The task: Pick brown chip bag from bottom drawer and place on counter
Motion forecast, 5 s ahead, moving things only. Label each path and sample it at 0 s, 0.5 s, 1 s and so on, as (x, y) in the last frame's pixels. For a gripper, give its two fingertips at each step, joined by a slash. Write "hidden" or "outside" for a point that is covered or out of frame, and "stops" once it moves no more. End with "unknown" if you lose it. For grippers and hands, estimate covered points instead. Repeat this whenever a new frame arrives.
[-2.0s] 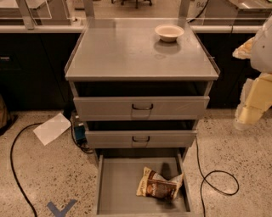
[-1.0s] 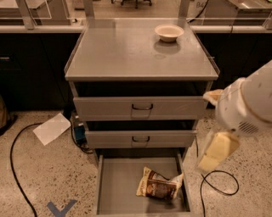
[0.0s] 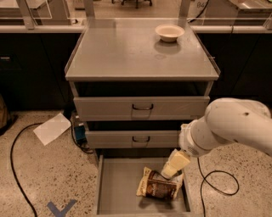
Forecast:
robot gripper with yellow fingers: (164, 176)/(182, 127) (159, 179)/(175, 141) (158, 181)/(174, 146) (157, 190)/(174, 158) (156, 194)/(173, 165) (156, 197)/(172, 170) (154, 196)/(169, 173) (150, 192)/(164, 174) (151, 193)/(162, 177) (154, 190)/(161, 178) (155, 187)/(160, 179)

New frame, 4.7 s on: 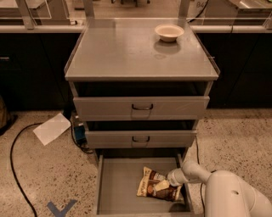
brown chip bag: (160, 186) (161, 186) (162, 186) (160, 182) (157, 179) (155, 173) (153, 161) (153, 146) (153, 131) (152, 101) (149, 75)
robot gripper with yellow fingers: (155, 189)/(161, 179) (155, 186)/(160, 180) (156, 184)/(159, 181) (154, 181)/(157, 177) (151, 178)/(154, 173) (149, 172)/(152, 167) (147, 161)/(151, 156) (147, 146)/(151, 140) (147, 131)/(151, 124) (146, 100)/(150, 93) (143, 74)/(147, 67)

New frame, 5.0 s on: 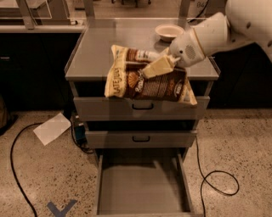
brown chip bag: (149, 75) (149, 68) (149, 61) (144, 72) (142, 76) (142, 61) (142, 45) (137, 41) (135, 43) (135, 46) (135, 47)
robot gripper with yellow fingers: (143, 74)/(147, 67) (144, 67)/(148, 59) (143, 60)/(147, 53) (136, 71)/(140, 64) (134, 75)/(138, 68) (134, 59)/(138, 53) (136, 43)/(139, 37) (131, 39)/(135, 34) (128, 43)/(132, 37) (128, 46)/(132, 39) (128, 49)/(132, 39)

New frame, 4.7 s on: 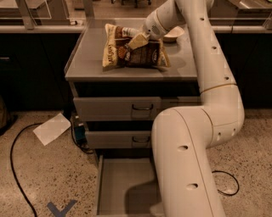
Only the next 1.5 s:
robot gripper with yellow fingers: (128, 47)/(132, 40) (128, 50)/(133, 38) (128, 54)/(134, 36) (128, 57)/(134, 35)

